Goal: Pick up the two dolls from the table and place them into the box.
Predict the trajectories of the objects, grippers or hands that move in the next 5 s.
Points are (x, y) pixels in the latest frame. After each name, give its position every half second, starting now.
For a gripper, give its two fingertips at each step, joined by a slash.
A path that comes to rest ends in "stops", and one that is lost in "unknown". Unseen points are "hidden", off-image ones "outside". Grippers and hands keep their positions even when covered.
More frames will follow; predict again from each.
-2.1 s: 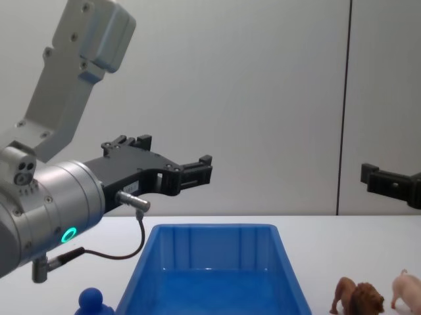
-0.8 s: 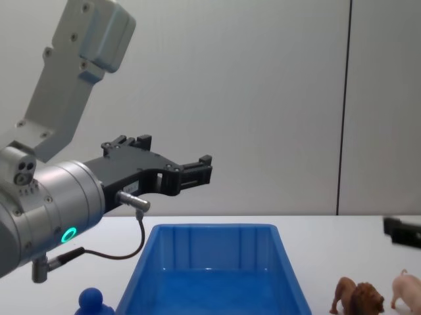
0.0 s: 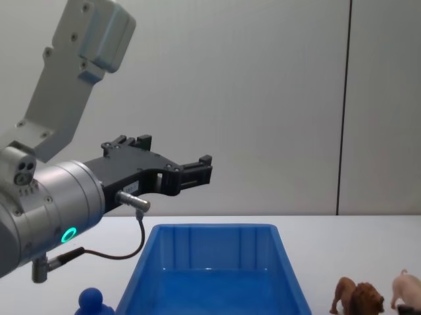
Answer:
pink toy pig: (412, 293) (412, 293) (408, 268) (370, 196) (297, 171) (239, 249) (218, 275) stops
robot's right gripper: outside outside (405, 295)/outside (359, 214)/(377, 208) (289, 181)/(305, 174) (224, 205)/(247, 195) (216, 215)/(255, 196) (266, 216)/(308, 198) (312, 252)/(356, 233) (325, 294)/(370, 273) outside/(371, 302)

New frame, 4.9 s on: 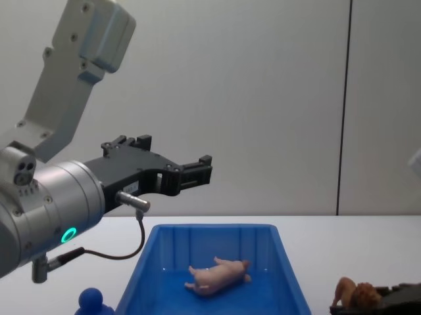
pink toy pig: (218, 275) (218, 275) (218, 275) (213, 273) (203, 271) stops
brown toy lion: (358, 301) (353, 280) (338, 231) (280, 248) (193, 309) (178, 312) stops
robot's left gripper: (148, 144)/(204, 164) (148, 144)/(204, 164) (148, 144)/(204, 164) (148, 144)/(204, 164) (148, 144)/(204, 164) (148, 144)/(204, 164) (148, 144)/(204, 164) (124, 156)/(180, 178) (60, 209)/(119, 233) (32, 268)/(89, 293) (42, 292)/outside
robot's right gripper: outside/(373, 299) (343, 308)/(364, 299) (333, 252)/(353, 243) (282, 190)/(301, 182) (221, 207)/(251, 194) (243, 217)/(284, 197) (308, 219)/(347, 200) (332, 220)/(372, 202) (340, 220)/(379, 202) stops

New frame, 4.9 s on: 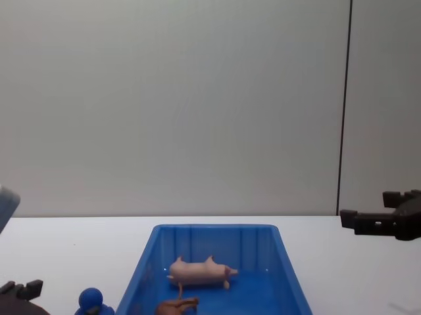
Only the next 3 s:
blue toy figure: (93, 310) (93, 310) (92, 309) (94, 298) (122, 251) (171, 219) (224, 254)
robot's left gripper: (38, 289)/(92, 314) (57, 301)/outside (77, 305)/outside (85, 297)/(108, 313) (114, 240)/(133, 253) (166, 208)/(184, 223) (202, 188)/(242, 219)

